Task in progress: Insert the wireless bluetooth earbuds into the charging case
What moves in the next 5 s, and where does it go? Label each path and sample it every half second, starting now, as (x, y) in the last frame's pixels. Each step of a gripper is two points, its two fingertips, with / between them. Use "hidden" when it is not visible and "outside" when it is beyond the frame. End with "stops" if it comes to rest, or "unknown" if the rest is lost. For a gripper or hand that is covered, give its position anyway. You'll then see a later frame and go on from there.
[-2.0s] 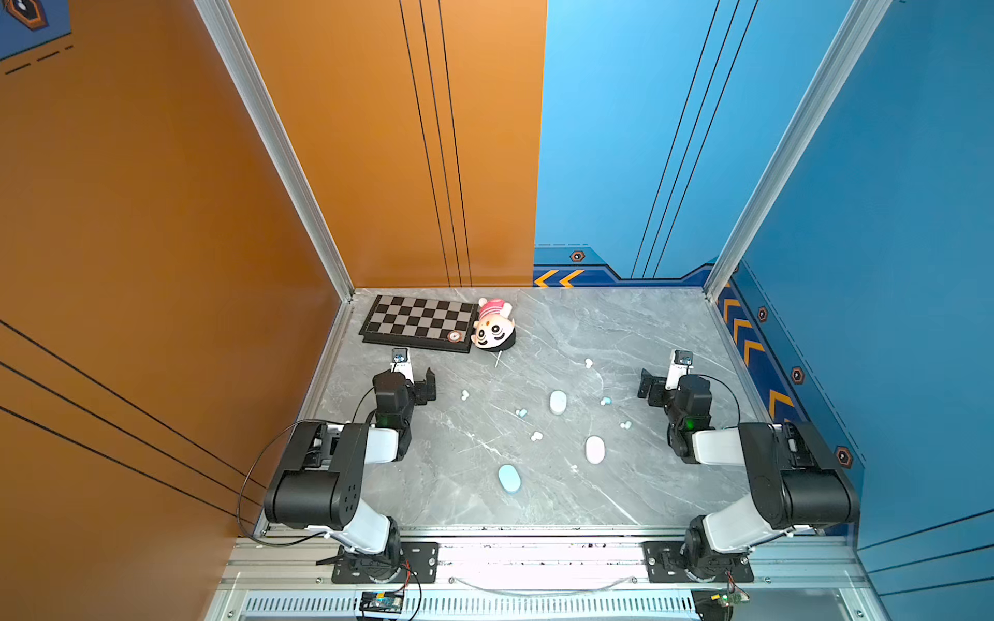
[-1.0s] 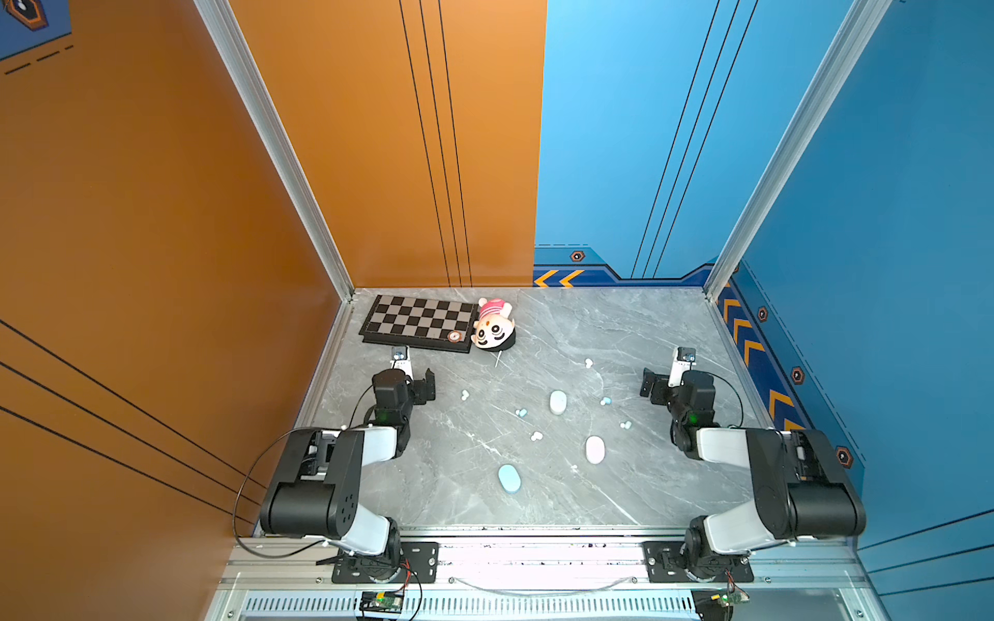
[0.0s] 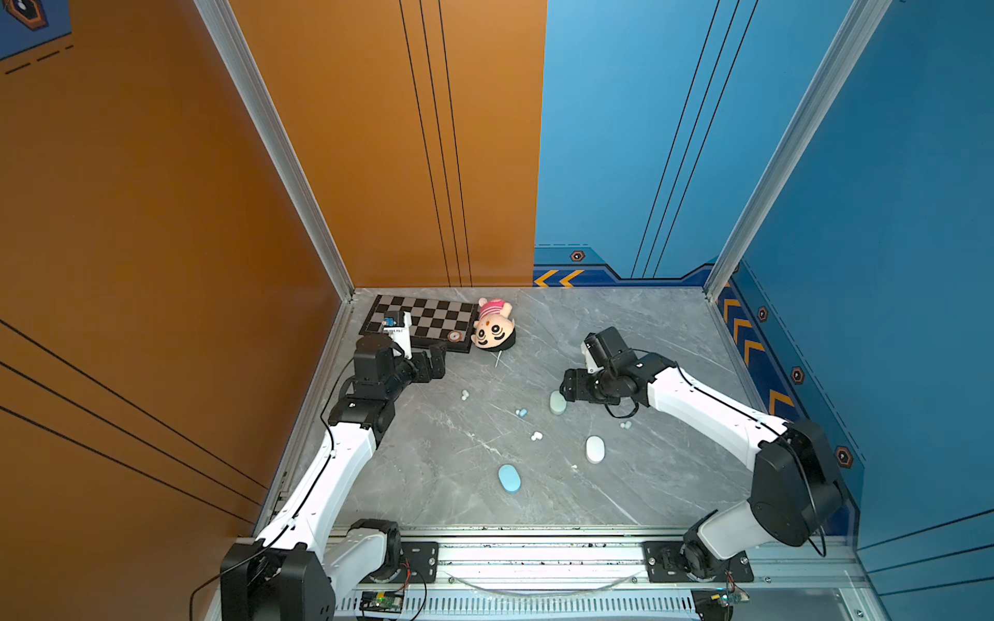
mint green charging case: (558, 402) (558, 402) (558, 402) hidden (548, 383) (549, 377) (550, 376) (552, 392) (554, 410) (554, 417) (554, 420)
robot's left gripper: (406, 346)/(444, 346) (429, 355)/(466, 364) (430, 356)/(467, 365) (432, 355)/(468, 364) (444, 349)/(479, 356) (468, 357)/(498, 368) (502, 371)/(521, 390) (528, 391)/(537, 414) (546, 406)/(550, 428) (551, 413)/(554, 432) (552, 414)/(555, 437)
robot's right gripper: (562, 389)/(590, 393) (549, 402)/(573, 402) (549, 406)/(569, 405) (552, 405)/(567, 404) (543, 395)/(555, 391) (548, 393)/(554, 382) (549, 387)/(554, 374) (557, 408)/(558, 392) (559, 424)/(557, 408) (560, 432)/(557, 415) (559, 434)/(557, 417)

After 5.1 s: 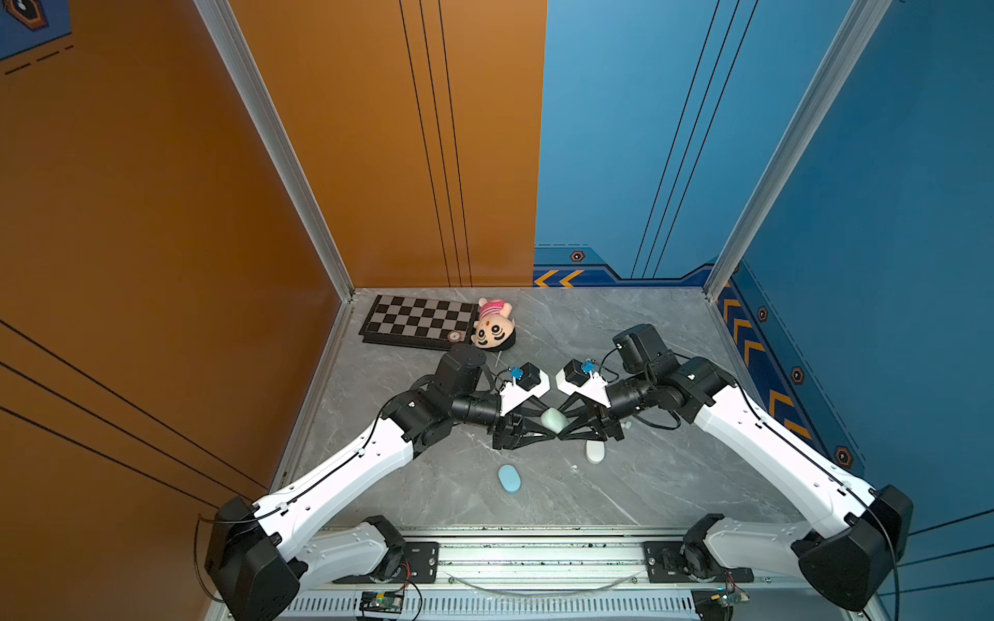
mint green charging case: (554, 421) (556, 422) (556, 416) (558, 408) (558, 405) (560, 401) (563, 397) (566, 391) (571, 377) stops
robot's left gripper: (552, 415)/(555, 437) (555, 419)/(557, 436) (554, 414)/(557, 432) (555, 406)/(558, 423) (554, 402)/(558, 420) (553, 405)/(557, 422) (557, 403)/(561, 419) (560, 394)/(565, 409) (547, 358)/(559, 380) (564, 350)/(573, 372) (573, 361)/(574, 364)
robot's right gripper: (559, 435)/(556, 418) (560, 436)/(558, 419) (560, 431)/(560, 408) (562, 422)/(564, 397) (562, 417)/(567, 390) (566, 399)/(573, 372) (568, 394)/(573, 379) (573, 384)/(574, 381) (583, 366)/(584, 363) stops

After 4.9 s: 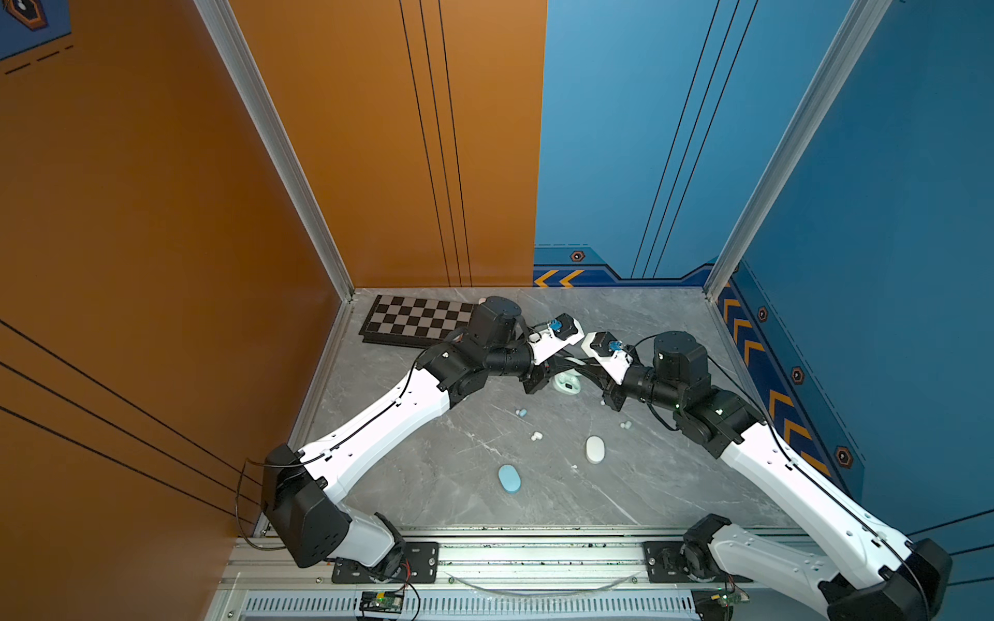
mint green charging case: (567, 376) (565, 374) (551, 368) (548, 375) (551, 387) (554, 391) (556, 391) (559, 390) (565, 385) (570, 381) (573, 378)
mint green earbud: (626, 424) (626, 424) (626, 424) (626, 424) (626, 424) (625, 424) (622, 417) (615, 400) (594, 390) (582, 387) (581, 384)
robot's left gripper: (573, 359)/(575, 365) (569, 358)/(571, 361) (547, 353)/(549, 356) (543, 361)/(546, 364) (550, 377)/(552, 380) (551, 377)/(553, 380) (550, 378)/(552, 381) (555, 378)/(557, 380) (561, 374)/(563, 376) (569, 369)/(571, 371) (571, 366)/(573, 368)
robot's right gripper: (575, 367)/(577, 364) (572, 367)/(581, 352) (627, 347)/(645, 346) (638, 422)/(654, 430) (631, 426)/(642, 433) (625, 423)/(635, 429) (625, 419)/(629, 421) (624, 396)/(628, 398) (591, 385)/(594, 386) (582, 380)/(586, 381) (582, 379)/(585, 380)

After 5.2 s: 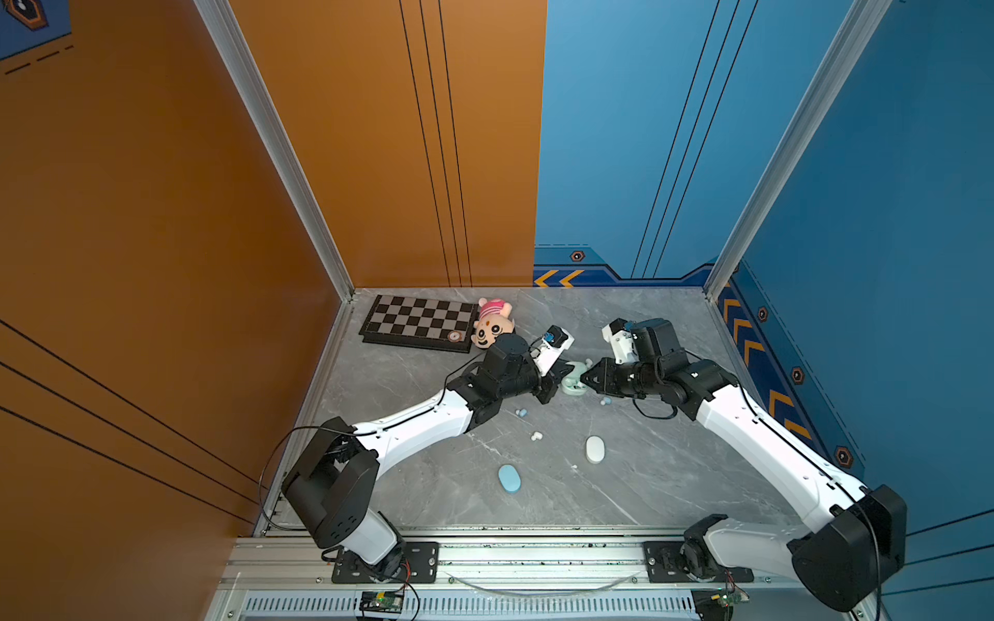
mint green charging case: (575, 377) (575, 376) (576, 374) (576, 374) (576, 374) (572, 372) (526, 365) (439, 371) (418, 390) (415, 404) (416, 404)
mint green earbud: (581, 383) (580, 382) (579, 380) (579, 381) (579, 382) (576, 379) (531, 370) (448, 375) (428, 393) (424, 407) (425, 407)
robot's left gripper: (571, 365)/(573, 368) (571, 365)/(574, 367) (573, 361)/(576, 364) (573, 361)/(576, 364) (574, 361)/(576, 364) (574, 361)/(576, 364) (523, 351)/(525, 352) (420, 361)/(424, 361) (396, 395)/(400, 395) stops
robot's right gripper: (583, 378)/(586, 379) (584, 377)/(588, 378) (580, 374)/(589, 376) (580, 374)/(590, 376) (580, 372)/(590, 374) (579, 371)/(588, 372) (580, 342)/(590, 345) (504, 362)/(518, 361) (449, 397)/(464, 392) stops

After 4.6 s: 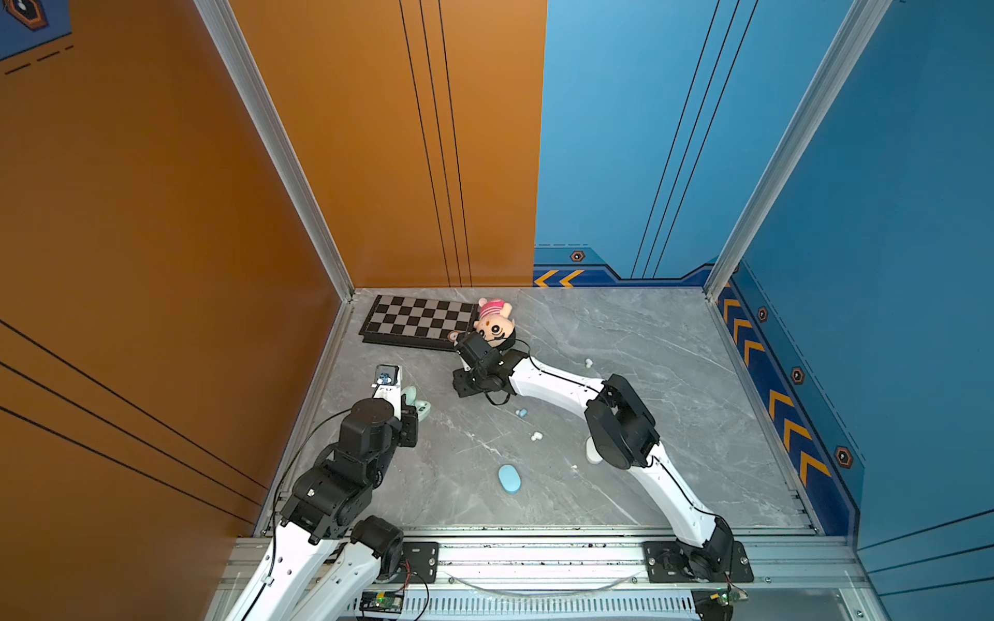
mint green charging case: (415, 404) (416, 404) (415, 404) (415, 404) (415, 404) (415, 404) (417, 399) (451, 384) (504, 361) (536, 343) (540, 341)
mint green earbud: (424, 407) (425, 407) (424, 407) (424, 407) (424, 407) (424, 407) (426, 402) (460, 388) (512, 365) (540, 348) hidden
robot's left gripper: (401, 397)/(405, 397) (402, 397)/(406, 397) (402, 397)/(406, 397) (401, 397)/(405, 397) (401, 397)/(405, 397) (400, 397)/(404, 397) (401, 394)/(405, 394) (427, 376)/(431, 377) (501, 354)/(504, 355) (532, 326)/(535, 328) (540, 329)/(543, 331)
robot's right gripper: (455, 384)/(469, 380) (450, 393)/(465, 388) (452, 401)/(465, 395) (456, 399)/(467, 395) (456, 395)/(466, 391) (456, 396)/(464, 392) (459, 396)/(463, 394) (493, 368)/(497, 367) (546, 344)/(550, 344) stops

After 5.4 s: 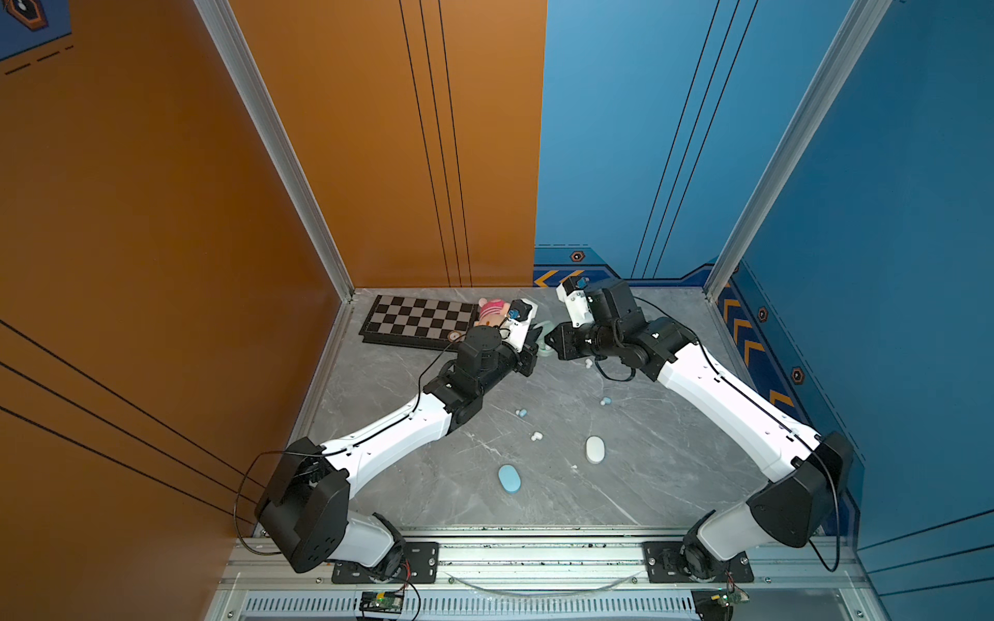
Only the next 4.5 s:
mint green charging case: (544, 340) (544, 342) (544, 342) (544, 342) (543, 342) (545, 342) (571, 365) (620, 409) (648, 438) (645, 446)
mint green earbud: hidden hidden hidden hidden hidden hidden (578, 370) (626, 416) (653, 445) (649, 452)
mint green earbud: (548, 348) hidden hidden (542, 351) (541, 351) (544, 352) (571, 375) (618, 418) (645, 446) (642, 452)
robot's left gripper: (539, 327)/(542, 329) (538, 329)/(541, 331) (538, 329)/(541, 330) (537, 328)/(540, 330) (536, 328)/(539, 330) (536, 328)/(539, 329) (562, 347)/(565, 349) (633, 396)/(635, 399) (646, 423)/(648, 426) (645, 428)/(650, 436)
robot's right gripper: (547, 339)/(551, 338) (542, 339)/(549, 338) (540, 335)/(551, 334) (539, 334)/(549, 334) (537, 335)/(545, 336) (537, 336)/(546, 337) (621, 311)/(631, 320) (670, 378)/(677, 391) (676, 394)/(683, 408) (676, 405)/(683, 419)

